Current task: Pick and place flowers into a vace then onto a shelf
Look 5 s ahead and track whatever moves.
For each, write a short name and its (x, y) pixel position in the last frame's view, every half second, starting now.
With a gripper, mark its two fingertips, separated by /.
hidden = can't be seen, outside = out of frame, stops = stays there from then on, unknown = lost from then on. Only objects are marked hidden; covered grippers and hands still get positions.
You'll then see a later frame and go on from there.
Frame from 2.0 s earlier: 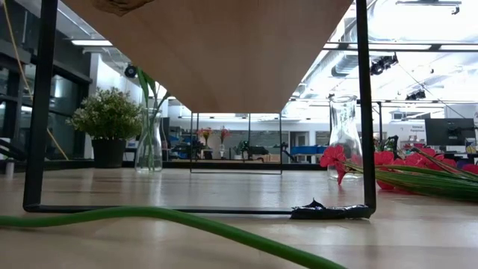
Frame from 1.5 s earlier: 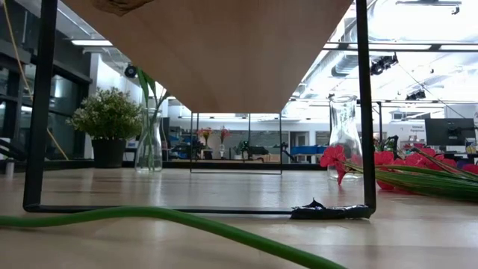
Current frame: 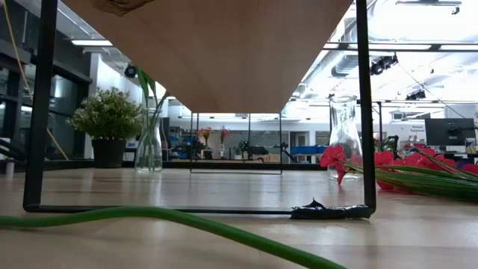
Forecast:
robot's left gripper: (176, 47)/(184, 48) (173, 47)/(188, 49) (173, 46)/(194, 49) (170, 20)/(194, 22) outside outside outside outside outside outside outside

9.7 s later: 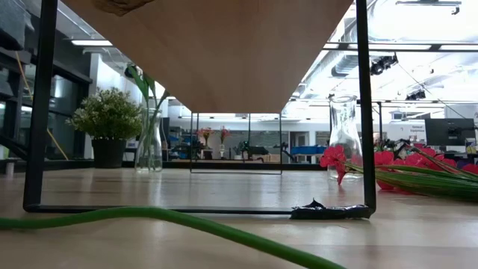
flower with long green stem: (170, 219) (144, 192) (118, 165) (91, 137) hidden hidden hidden hidden hidden hidden hidden

